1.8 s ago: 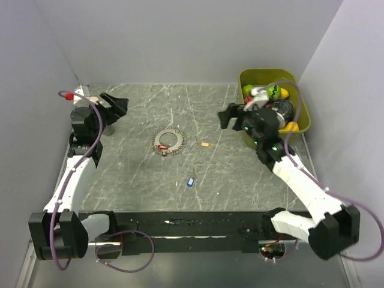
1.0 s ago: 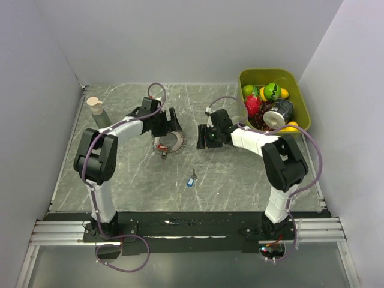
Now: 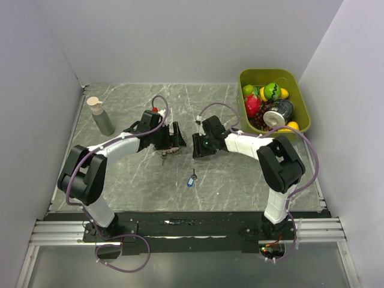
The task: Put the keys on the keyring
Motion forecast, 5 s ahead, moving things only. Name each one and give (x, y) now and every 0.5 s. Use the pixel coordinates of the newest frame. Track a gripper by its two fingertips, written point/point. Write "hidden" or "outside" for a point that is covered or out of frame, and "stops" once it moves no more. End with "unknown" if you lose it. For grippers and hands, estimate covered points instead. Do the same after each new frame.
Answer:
metal keyring disc with red-tagged key: (169, 140) (169, 140) (169, 140) (169, 140) (170, 144) (174, 152) (175, 154) (175, 154) stops
robot's left gripper: (170, 147)/(185, 145) (168, 148)/(182, 145) (163, 148)/(177, 144) (168, 137)/(179, 134) (177, 144)/(187, 143) (178, 161)/(190, 160) (166, 139)/(179, 135) (152, 155)/(161, 148) (159, 161)/(166, 155) (159, 148)/(167, 142) (153, 148)/(163, 144)
robot's right gripper: (193, 157)/(200, 156) (191, 173)/(196, 171) (192, 177)/(195, 175) (198, 162)/(202, 161) (208, 162)/(213, 162) (203, 163)/(215, 161) (201, 161)/(213, 158) (191, 156)/(199, 154) (189, 158)/(192, 158) (185, 164)/(188, 163) (182, 158)/(191, 156)

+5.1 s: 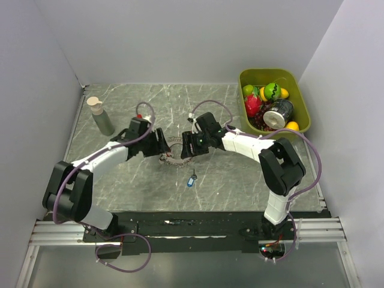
robot's left gripper: (159, 153)/(169, 151) (165, 159)/(173, 159) (166, 159)/(170, 159) (168, 159)/(168, 159) (170, 156)/(171, 156) (168, 158)/(176, 157) (170, 160)/(174, 159) (171, 159)/(175, 158) (171, 160)/(175, 159) (170, 158)/(174, 157) (165, 144)/(169, 143)
robot's right gripper: (181, 158)/(192, 156) (187, 157)/(196, 156) (188, 158)/(197, 157) (188, 158)/(197, 157) (187, 156)/(196, 155) (179, 161)/(185, 160) (176, 165)/(180, 165) (176, 165)/(179, 165) (175, 164)/(178, 164) (176, 164)/(176, 164) (177, 158)/(177, 158)

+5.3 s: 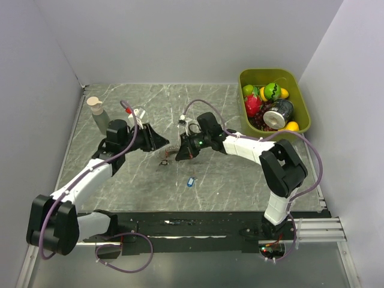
metal keyring disc with red-tagged key: (178, 152) (175, 161) (180, 153) (180, 151) (179, 149) (181, 149) (183, 149) (184, 149) (186, 147) (189, 140) (190, 139)
robot's left gripper: (165, 141)/(168, 141) (166, 132)/(169, 133) (169, 130)/(172, 134) (170, 130)/(172, 135) (172, 132)/(172, 136) (178, 136)/(178, 139) (181, 135)/(181, 136) (183, 134)/(183, 134) (180, 130)/(184, 136) (179, 129)/(185, 137) (184, 128)/(195, 136)
robot's right gripper: (176, 159)/(176, 159) (176, 145)/(176, 145) (180, 138)/(180, 138) (181, 136)/(181, 136) (181, 135)/(181, 135) (182, 136)/(182, 136) (183, 135)/(183, 135) (184, 134)/(184, 134) (185, 131)/(185, 131) (189, 129)/(189, 129) (193, 127)/(193, 127)

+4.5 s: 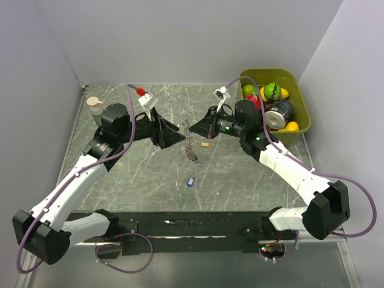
metal keyring disc with red-tagged key: (189, 140) (190, 140) (192, 139) (193, 140) (195, 140) (193, 144) (193, 151) (194, 158) (194, 159) (192, 161) (188, 165)
robot's left gripper: (178, 129)/(185, 137) (184, 128)/(195, 136) (191, 132)/(202, 141) (193, 134)/(194, 135) (190, 134)/(190, 134) (185, 132)/(185, 132) (187, 139)/(187, 139) (186, 145)/(186, 145) stops
robot's right gripper: (189, 129)/(189, 129) (192, 127)/(192, 127) (193, 128)/(193, 128) (193, 127)/(193, 127) (192, 128)/(192, 128) (187, 130)/(190, 129) (194, 139)/(200, 124) (192, 147)/(191, 136) (191, 146)/(190, 140) (190, 146)/(189, 142) (188, 146)/(188, 146)

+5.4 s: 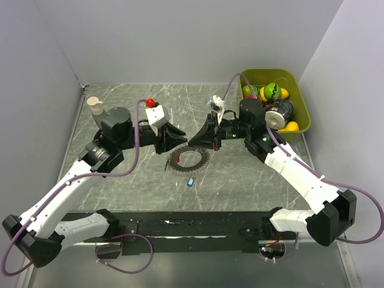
metal keyring disc with red-tagged key: (188, 159) (191, 155) (193, 153) (191, 154) (191, 154) (190, 156) (192, 156) (193, 154) (190, 152) (188, 150) (186, 153)
robot's left gripper: (185, 134)/(187, 139) (180, 126)/(182, 135) (184, 133)/(185, 139) (187, 133)/(187, 137) (186, 130)/(187, 136) (187, 134)/(187, 138) (188, 138)/(188, 141) (188, 140)/(188, 140) (187, 138)/(187, 138) (186, 135)/(186, 135) (184, 138)/(184, 138)
robot's right gripper: (188, 143)/(188, 143) (190, 139)/(190, 139) (192, 139)/(192, 139) (192, 139)/(192, 139) (192, 140)/(192, 140) (191, 142)/(191, 142) (191, 142)/(191, 142) (191, 142)/(191, 142) (191, 143)/(191, 140) (191, 140)/(193, 127) (188, 142)/(190, 131)

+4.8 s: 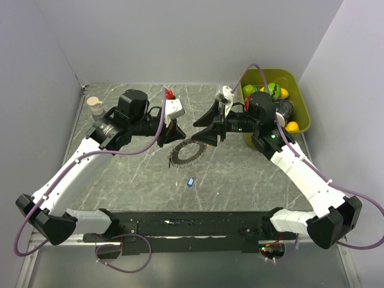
metal keyring disc with red-tagged key: (188, 152) (185, 154) (186, 152) (186, 151) (185, 155) (191, 146) (193, 137) (194, 134) (192, 136) (190, 136) (187, 136)
robot's left gripper: (185, 136)/(185, 136) (184, 139)/(184, 139) (185, 139)/(185, 139) (185, 138)/(185, 138) (177, 121)/(180, 130) (182, 120)/(184, 130) (195, 121)/(195, 127) (195, 114)/(197, 123) (195, 114)/(196, 119) (198, 118)/(198, 118) (189, 120)/(189, 120)
robot's right gripper: (191, 137)/(193, 125) (185, 144)/(187, 135) (186, 139)/(186, 137) (185, 139)/(185, 139) (186, 139)/(186, 139) (196, 125)/(196, 125) (196, 119)/(196, 119) (198, 118)/(198, 118) (199, 119)/(199, 119) (199, 119)/(199, 119) (201, 126)/(200, 115)

